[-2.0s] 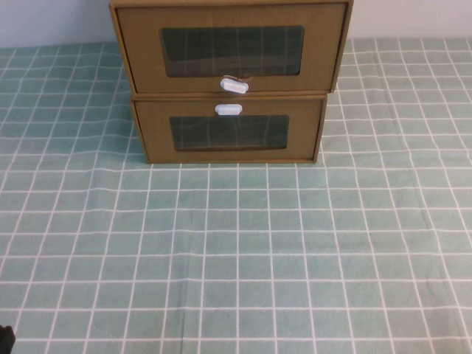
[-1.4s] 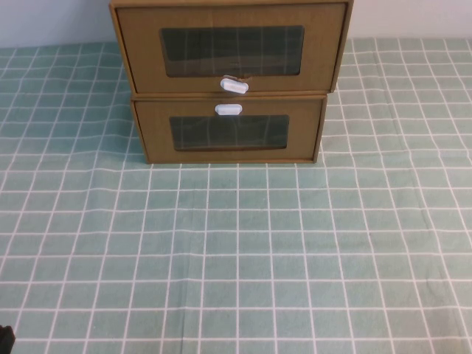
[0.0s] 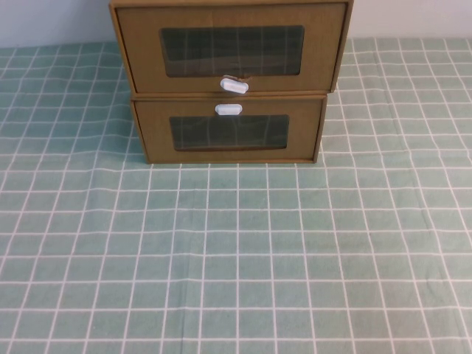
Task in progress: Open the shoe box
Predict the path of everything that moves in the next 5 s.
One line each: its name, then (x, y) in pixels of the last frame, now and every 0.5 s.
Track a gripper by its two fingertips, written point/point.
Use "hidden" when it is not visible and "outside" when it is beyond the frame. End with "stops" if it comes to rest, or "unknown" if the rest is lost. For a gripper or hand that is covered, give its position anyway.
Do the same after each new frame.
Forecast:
brown cardboard shoe box drawer: (232, 48) (232, 48) (232, 48) (232, 48) (234, 53) (235, 56) (242, 55) (239, 52) (238, 52) (239, 54) (240, 55)
left gripper: outside outside outside outside outside (199, 0)/(199, 3) (204, 0)/(204, 1) outside outside outside (179, 2)/(177, 6)
right gripper: outside outside outside outside (329, 81)/(331, 91) (305, 91)/(305, 100) (287, 72)/(287, 83) (249, 80)/(248, 104) (236, 85)/(235, 113) (239, 89)/(238, 114) (242, 91)/(240, 112)

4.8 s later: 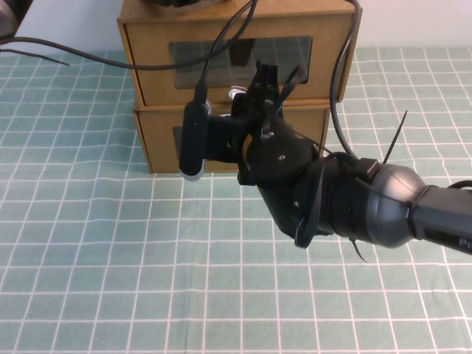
brown cardboard shoe box drawer: (240, 55) (240, 55) (240, 55) (240, 55) (240, 55) (242, 57) (243, 71) (240, 99) (238, 120) (237, 125) (237, 125)
right gripper: (241, 91)/(240, 114) (242, 89)/(241, 108) (243, 87)/(242, 103) (243, 86)/(242, 99) (243, 86)/(242, 97) (246, 92)/(244, 103) (247, 119)/(245, 130) (243, 169)/(240, 180) (245, 203)/(238, 216) (252, 201)/(240, 217) outside

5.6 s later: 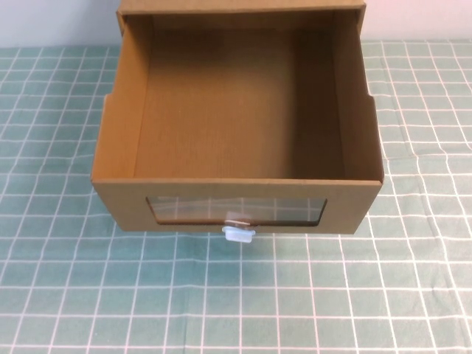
left gripper: outside outside outside outside (0, 312)/(4, 315) (1, 326)/(9, 327) stops

